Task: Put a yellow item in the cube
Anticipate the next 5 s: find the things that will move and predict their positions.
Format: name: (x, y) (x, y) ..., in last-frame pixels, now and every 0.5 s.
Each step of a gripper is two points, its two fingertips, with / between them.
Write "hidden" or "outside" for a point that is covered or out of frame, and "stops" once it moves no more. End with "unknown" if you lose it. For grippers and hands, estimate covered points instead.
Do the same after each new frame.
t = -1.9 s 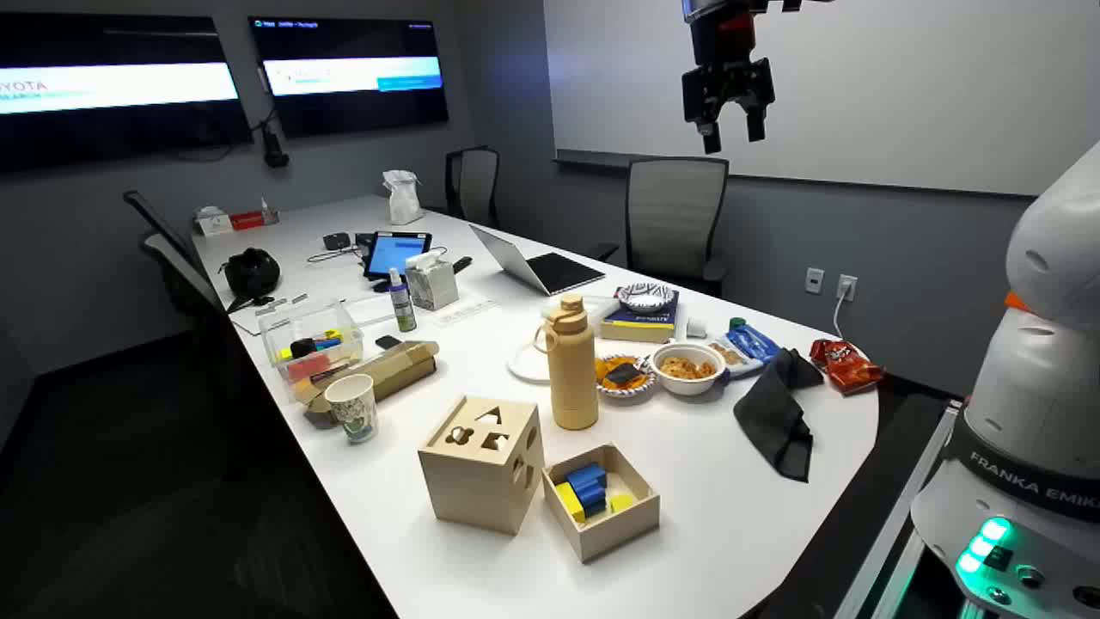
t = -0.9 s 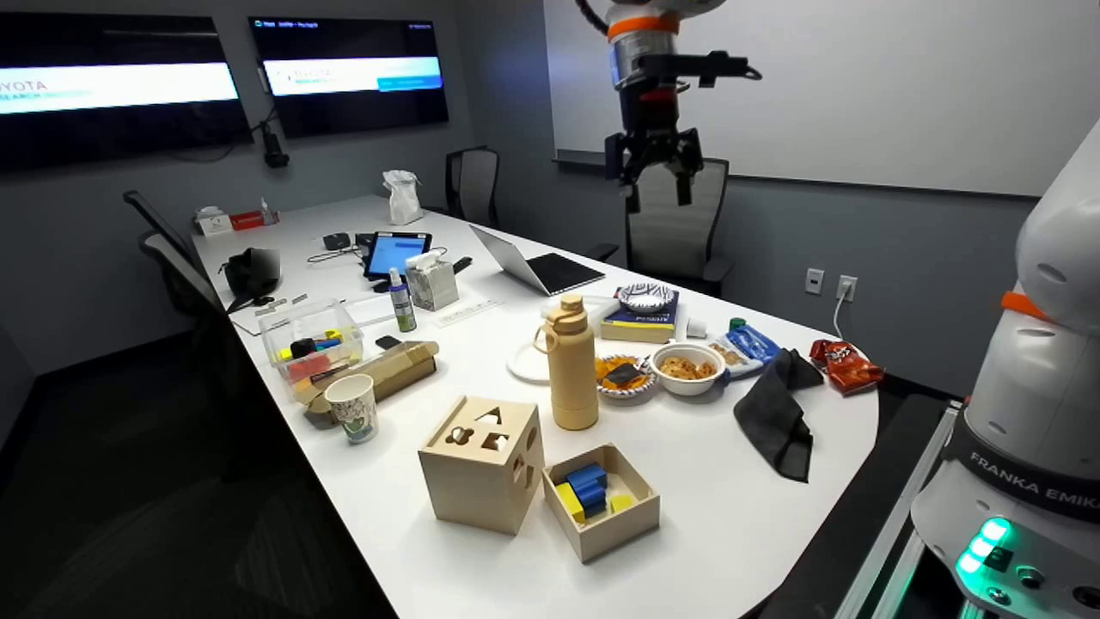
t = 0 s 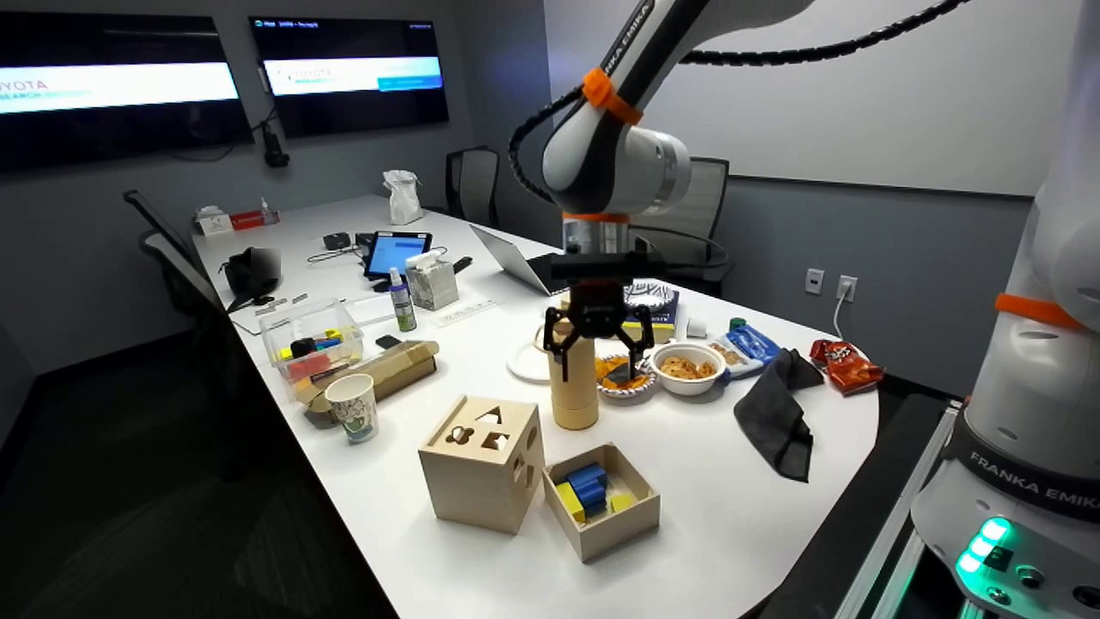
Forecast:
gripper: (631, 379)/(570, 381) (648, 429)/(588, 431) (648, 453)/(588, 454) (641, 475)/(583, 477) (639, 482)/(582, 485) (636, 484)/(579, 488) (639, 485)/(581, 496) (633, 479)/(576, 489) (640, 489)/(583, 501) (640, 493)/(587, 505) (629, 506)/(606, 512)

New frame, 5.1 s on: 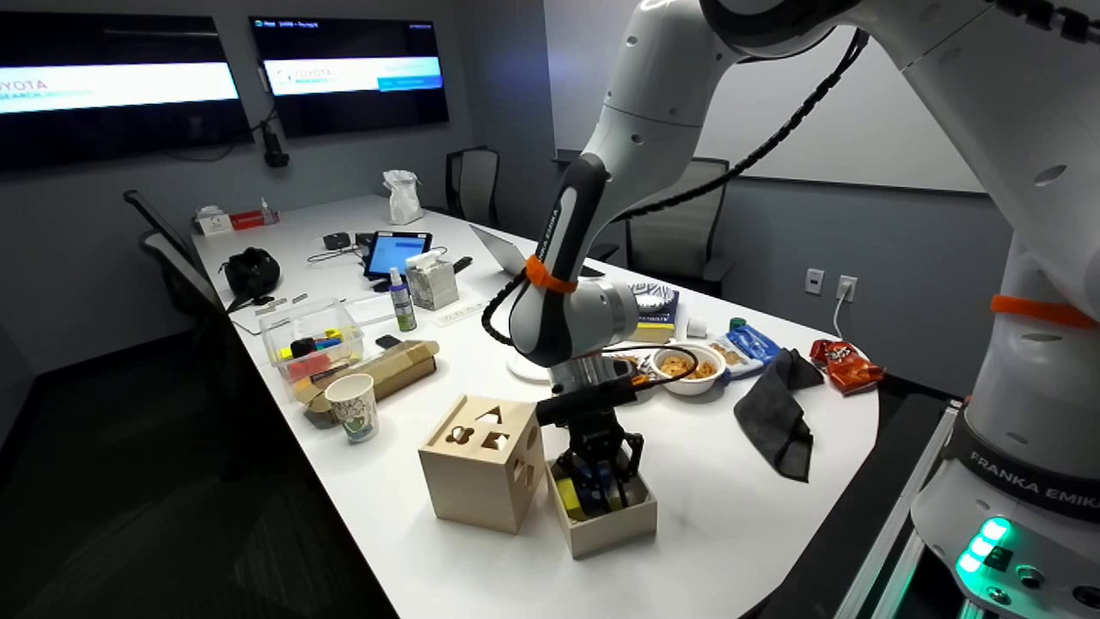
yellow square block: (614, 504) (615, 505) (615, 506) (615, 506) (610, 506) (608, 505) (602, 493) (602, 466) (579, 416) (549, 404) (523, 404)
gripper: (627, 507)/(611, 511) (643, 498)/(601, 511) (644, 495)/(592, 511) (639, 501)/(592, 517) (628, 506)/(598, 516) (623, 509)/(602, 516) (616, 493)/(594, 498) (618, 464)/(595, 469) (594, 417)/(570, 420) (562, 386)/(537, 390) (540, 409)/(515, 413)

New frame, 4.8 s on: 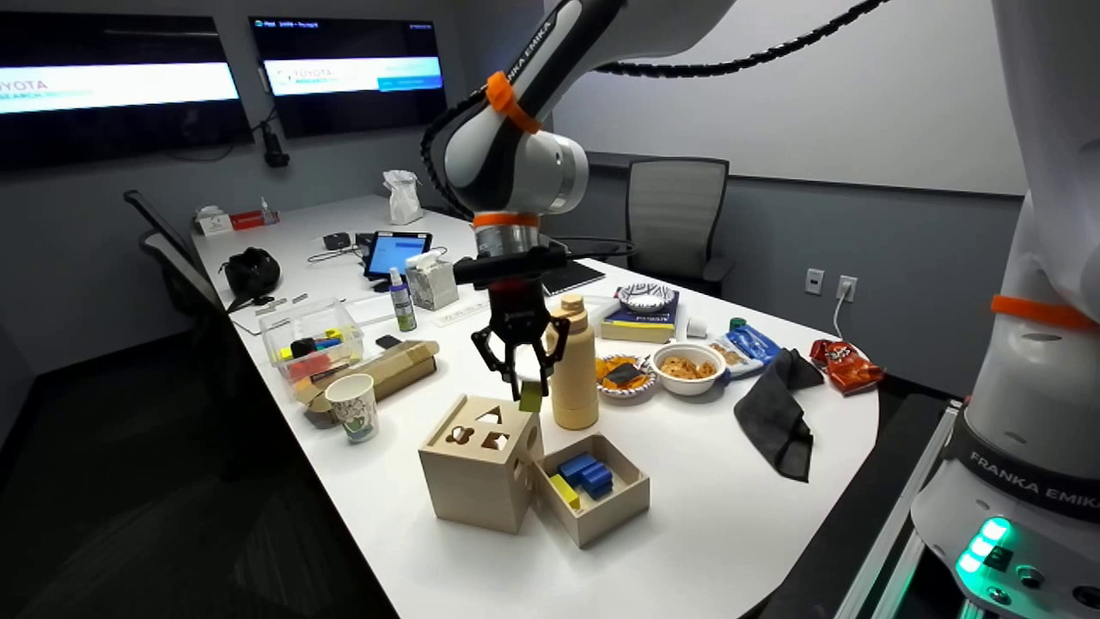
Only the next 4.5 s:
yellow square block: (531, 397) (511, 414) (500, 424) (492, 431) (492, 435) stops
gripper: (547, 395)/(521, 399) (530, 417)/(504, 421) (512, 416)/(487, 420) (507, 428)/(483, 431) (505, 431)/(482, 434) (507, 432)/(485, 435) stops

